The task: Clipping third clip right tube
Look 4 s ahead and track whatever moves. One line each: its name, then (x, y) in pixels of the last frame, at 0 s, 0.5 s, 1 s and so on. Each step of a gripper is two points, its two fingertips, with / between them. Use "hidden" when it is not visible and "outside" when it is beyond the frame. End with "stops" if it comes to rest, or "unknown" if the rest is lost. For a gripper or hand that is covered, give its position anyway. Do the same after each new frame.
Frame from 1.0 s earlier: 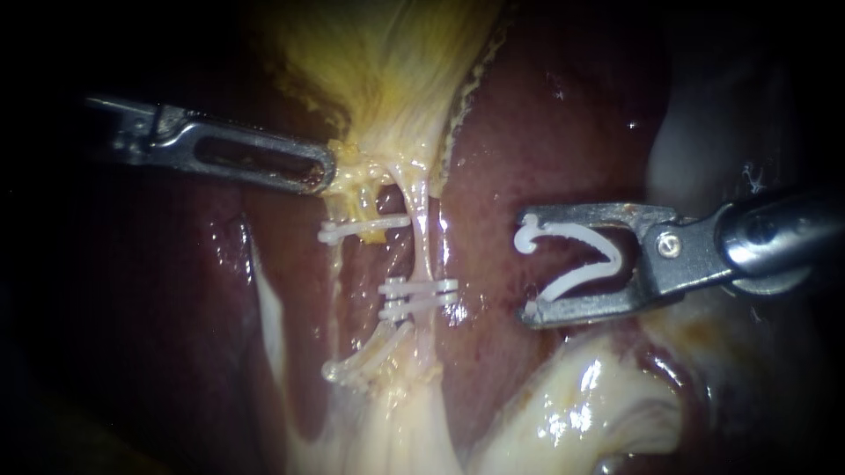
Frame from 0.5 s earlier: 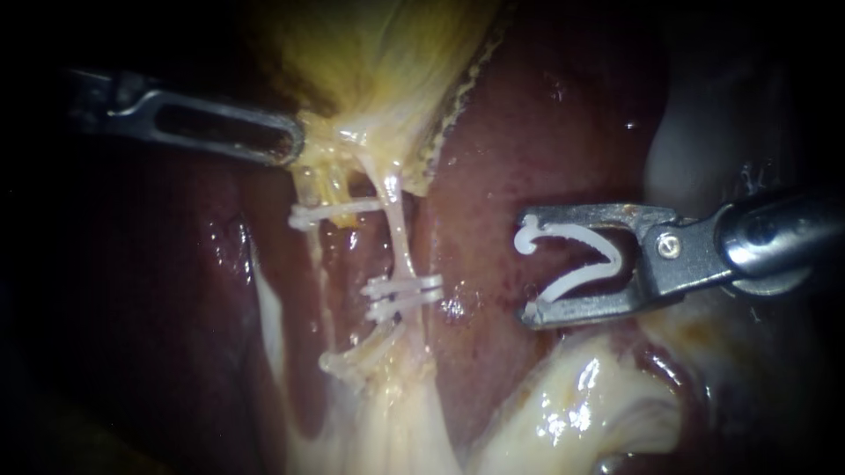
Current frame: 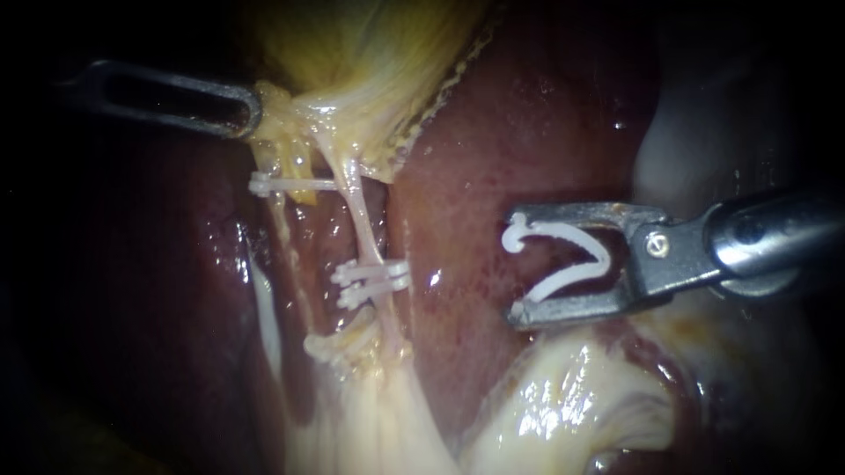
white surgical clip: (557, 259) (486, 237) (462, 212) (433, 234) (385, 220) (367, 222) (358, 217) (356, 214) (352, 214)
left gripper: (260, 108)/(256, 123) (273, 117)/(269, 132) (280, 129)/(276, 142) (285, 137)/(281, 150) stops
right gripper: (507, 215)/(510, 315) (438, 202)/(429, 292) (419, 187)/(408, 257) (393, 216)/(378, 277) (346, 205)/(331, 257) (321, 211)/(314, 264) (309, 210)/(308, 259) (304, 211)/(305, 249) (297, 218)/(298, 243)

